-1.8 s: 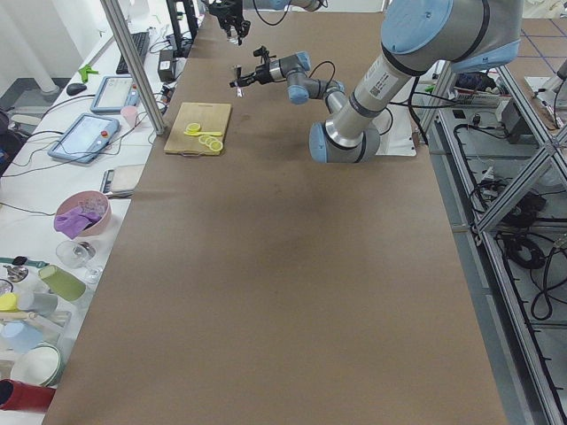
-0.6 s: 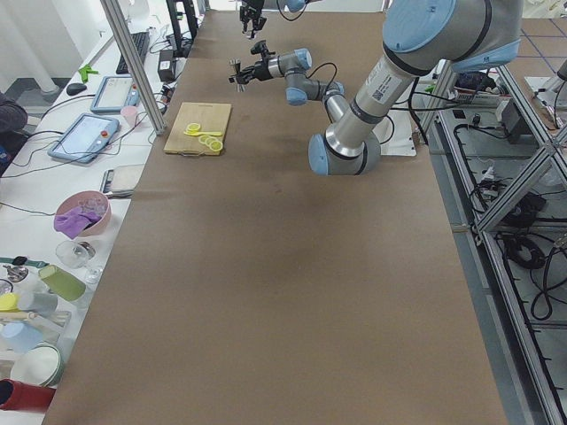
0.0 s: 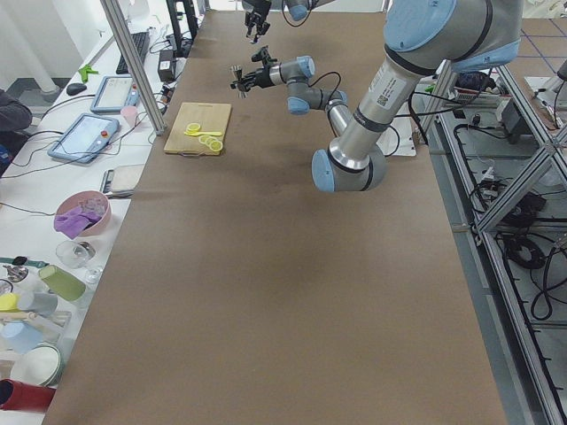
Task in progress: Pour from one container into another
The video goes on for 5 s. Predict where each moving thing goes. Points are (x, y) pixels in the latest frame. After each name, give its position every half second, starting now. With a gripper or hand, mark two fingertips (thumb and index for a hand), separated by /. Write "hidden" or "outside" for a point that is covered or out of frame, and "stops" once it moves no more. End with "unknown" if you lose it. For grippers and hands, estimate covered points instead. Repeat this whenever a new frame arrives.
steel double-cone jigger: (239, 81) (240, 101) (240, 127) (239, 149) (238, 155) (238, 161) (242, 162) (251, 157) (256, 158) (260, 159) (263, 160)
small clear glass: (252, 39) (252, 46) (253, 58) (254, 68) (255, 72) (256, 75) stops
robot's left gripper: (232, 90)/(234, 88) (233, 107)/(235, 104) (231, 133)/(233, 130) (233, 159)/(235, 155) (233, 168)/(235, 165) (232, 170)/(234, 166) (236, 165)/(237, 162) (246, 160)/(247, 156) (251, 160)/(252, 156) (254, 162)/(256, 158) (256, 163)/(257, 160)
robot's right gripper: (256, 44)/(249, 40) (254, 51)/(248, 47) (253, 65)/(247, 61) (255, 72)/(249, 68) (257, 80)/(252, 76) stops

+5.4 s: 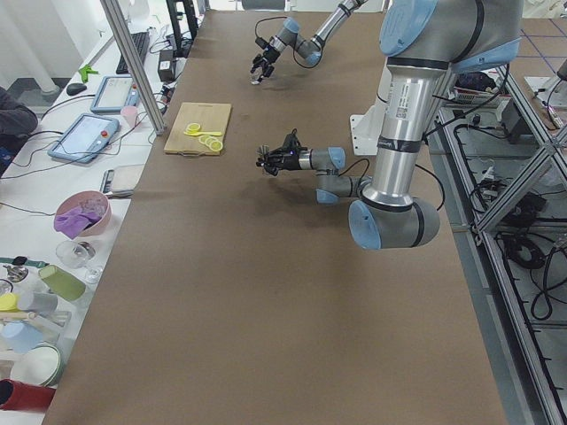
robot's right gripper: (259, 82)/(252, 74) (270, 75)/(262, 68) (288, 65)/(278, 60) (290, 56)/(279, 51) (284, 50)/(273, 45) (282, 38)/(273, 34) (277, 28)/(273, 22) (278, 25)/(279, 19) (274, 20)/(277, 14) (276, 22)/(279, 16) (278, 24)/(280, 17)

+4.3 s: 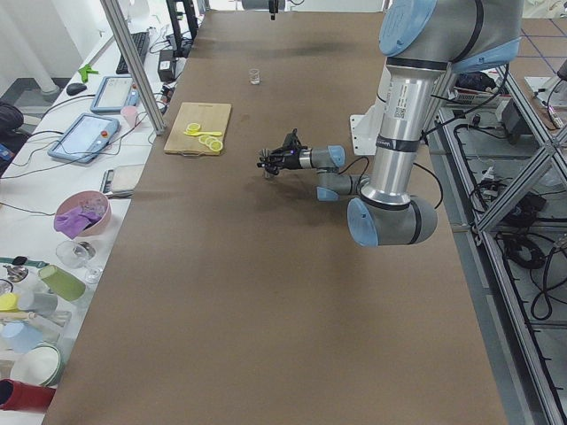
person's hand: outside outside outside outside outside (17, 127)/(26, 127) (31, 126)/(41, 126) (45, 125)/(56, 124) stops
robot's left gripper: (258, 165)/(260, 160) (258, 165)/(261, 159) (258, 166)/(262, 158) (258, 167)/(263, 157) (259, 169)/(265, 154) (259, 168)/(265, 153) (267, 166)/(273, 151) (283, 162)/(289, 147) (290, 157)/(296, 141) (289, 143)/(296, 129) (284, 132)/(290, 118)

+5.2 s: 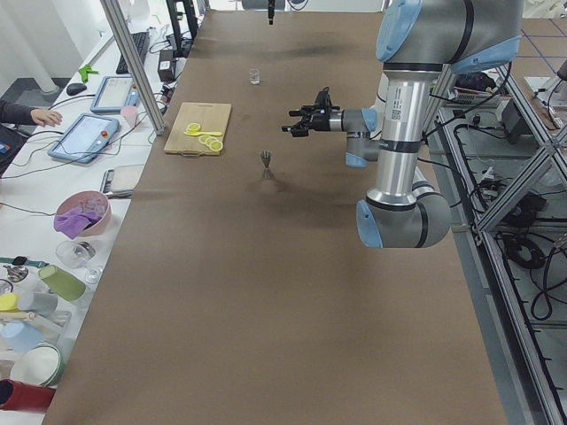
robot's left gripper: (282, 129)/(289, 115) (276, 121)/(283, 109) (269, 119)/(277, 108) (263, 118)/(272, 108) (255, 118)/(265, 108) (242, 124)/(253, 113) (231, 136)/(242, 122) (220, 160)/(231, 143) (219, 223)/(231, 202) (249, 291)/(258, 263) (260, 316)/(268, 285)

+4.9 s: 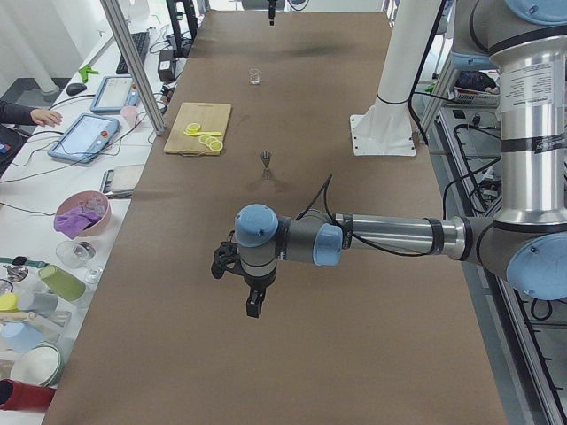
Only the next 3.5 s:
person's hand: (45, 125)/(56, 124) (45, 125)/(56, 124) (45, 125)/(56, 124) (45, 125)/(56, 124) (45, 122)/(55, 120) (45, 118)/(53, 116) (45, 115)/(52, 112) outside
robot's left gripper: (258, 314)/(267, 283) (260, 317)/(268, 286) (261, 318)/(269, 287) (265, 319)/(272, 287) (268, 325)/(274, 293) (266, 324)/(272, 291) (264, 321)/(271, 288) (263, 320)/(270, 288)

